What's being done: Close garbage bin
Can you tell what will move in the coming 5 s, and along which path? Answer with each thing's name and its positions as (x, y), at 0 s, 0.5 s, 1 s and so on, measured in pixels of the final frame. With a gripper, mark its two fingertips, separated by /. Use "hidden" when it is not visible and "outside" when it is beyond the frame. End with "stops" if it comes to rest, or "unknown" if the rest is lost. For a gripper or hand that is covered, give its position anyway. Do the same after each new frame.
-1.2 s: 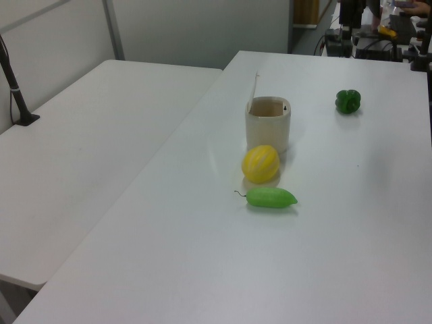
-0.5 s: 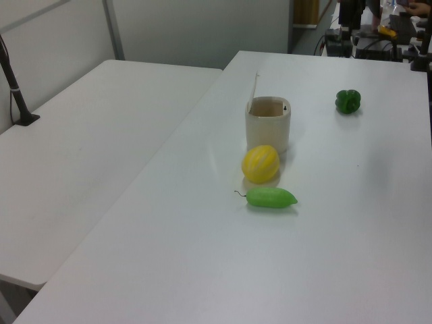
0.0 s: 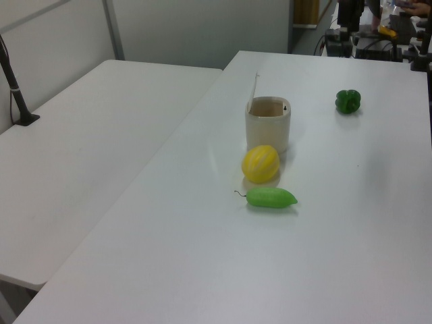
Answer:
gripper: (355, 31)/(345, 40) (351, 40)/(348, 42) (322, 40)/(322, 40) (298, 45)/(297, 45) (275, 53)/(275, 53) (265, 64)/(265, 64) (256, 60)/(255, 60) (243, 69)/(243, 69) (248, 87)/(247, 87) (260, 94)/(260, 94) (265, 90)/(265, 90)

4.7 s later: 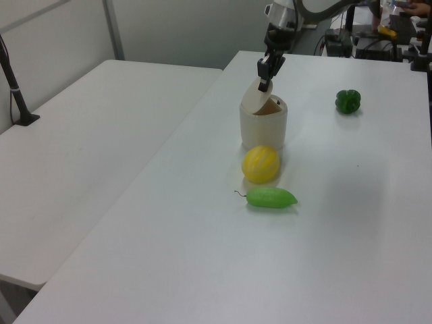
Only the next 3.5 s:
gripper: (262, 91)/(262, 91) (269, 90)/(269, 90) (277, 93)/(277, 93) (280, 100)/(280, 100) (279, 101)/(279, 101) (279, 100)/(279, 100) (295, 71)/(294, 72) (334, 45)/(327, 49)

